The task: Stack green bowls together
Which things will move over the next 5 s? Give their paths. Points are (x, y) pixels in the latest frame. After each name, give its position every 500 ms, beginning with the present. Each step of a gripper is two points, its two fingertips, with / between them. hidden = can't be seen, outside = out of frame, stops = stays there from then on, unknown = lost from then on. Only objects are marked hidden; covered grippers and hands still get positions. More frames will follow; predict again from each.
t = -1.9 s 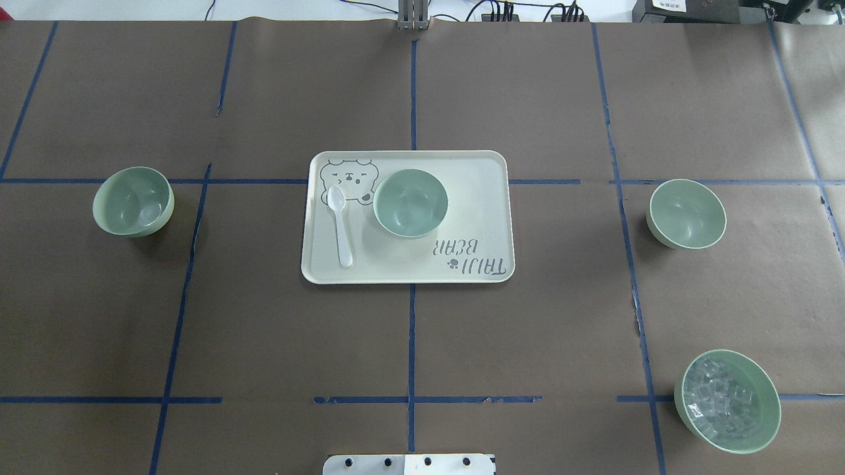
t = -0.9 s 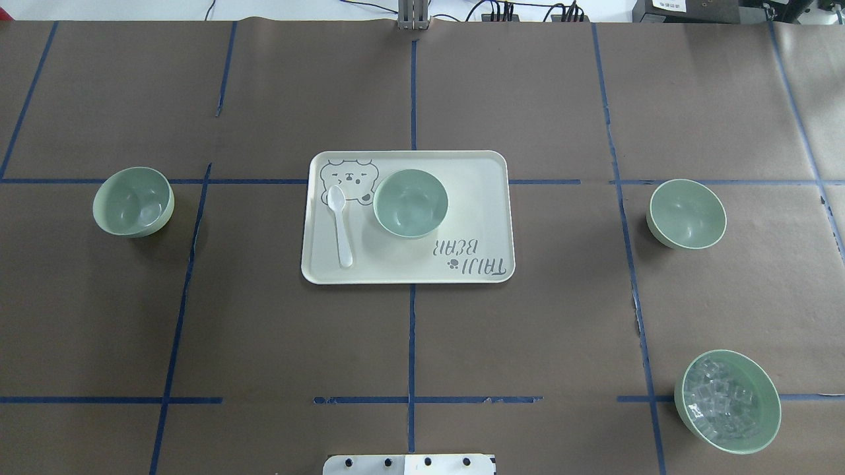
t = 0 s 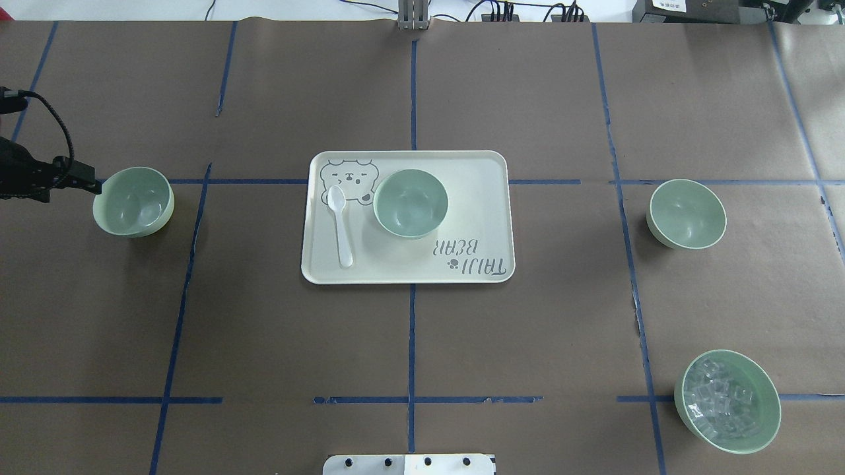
green bowl: (133, 202) (133, 202) (133, 202) (134, 201) (126, 182) (163, 142) (204, 102) (243, 98) (285, 115) (331, 132) (376, 154)
robot's left gripper: (58, 199)/(106, 192) (74, 205)/(118, 200) (90, 209)/(119, 205) (106, 207)/(109, 207) (94, 190)/(97, 190) (128, 144)/(131, 143) (172, 117)/(175, 115) (208, 121)/(210, 120) (252, 141)/(254, 139) (298, 159)/(300, 157) (343, 176)/(345, 174)
robot's right gripper: outside outside outside outside outside (820, 151)/outside (734, 175)/(777, 180) (704, 207)/(748, 209) (700, 226)/(739, 227) (712, 230)/(716, 230) (715, 212)/(718, 213)

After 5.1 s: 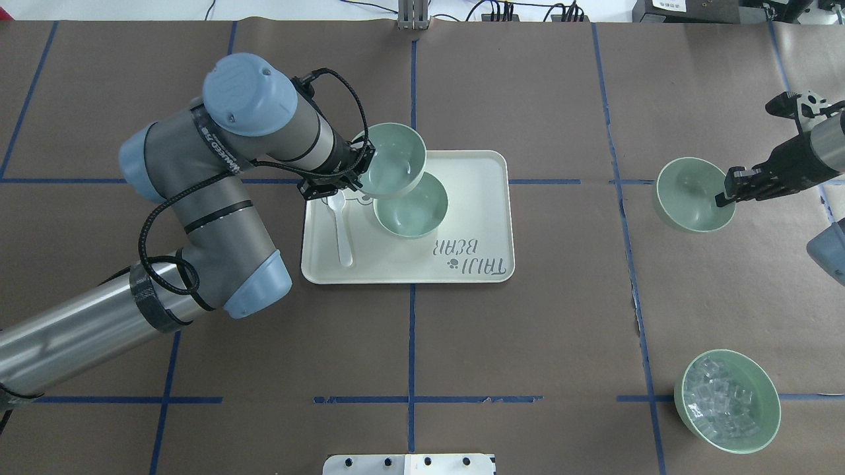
green bowl: (388, 161) (406, 176) (411, 186) (410, 200) stops
green bowl: (695, 195) (697, 176) (697, 172) (686, 159) (638, 130) (531, 135) (462, 161) (434, 174) (410, 187) (409, 198) (409, 198)
robot's left gripper: (353, 184)/(355, 182) (372, 200)/(375, 199) (375, 198)/(379, 195) (350, 201)/(388, 178) (311, 168)/(359, 145) (237, 133)/(291, 118) (153, 98)/(211, 94) (85, 73)/(146, 77) (65, 69)/(127, 75) (62, 70)/(124, 76) (52, 66)/(115, 73)
robot's right gripper: (717, 204)/(719, 204) (719, 185)/(721, 186) (720, 183)/(722, 184) (707, 170)/(709, 170) (651, 140)/(653, 141) (557, 151)/(559, 152) (481, 184)/(483, 185) (452, 199)/(455, 200) (446, 199)/(448, 200) (435, 194)/(460, 202) (456, 163)/(503, 180)

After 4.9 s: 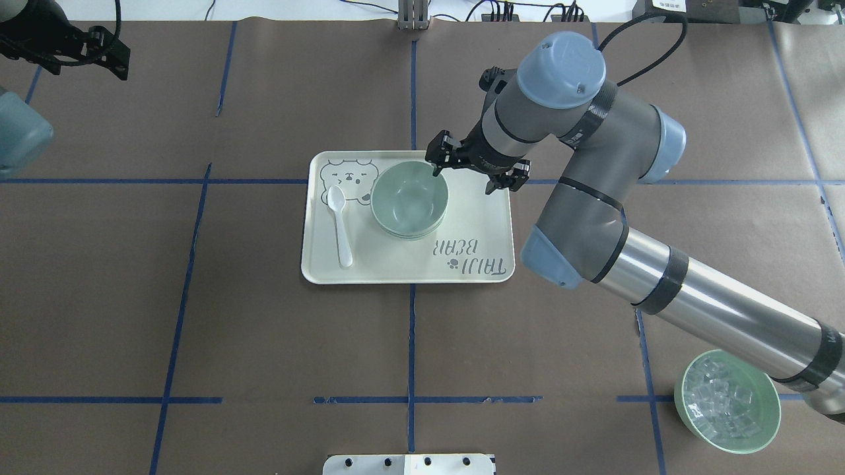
robot's left gripper: (59, 68)/(121, 74) (9, 68)/(71, 78) outside outside outside outside outside outside outside stops
robot's right gripper: (440, 172)/(486, 189) (534, 143)/(582, 156) (672, 139)/(721, 139) (817, 171)/outside outside outside outside outside outside stops

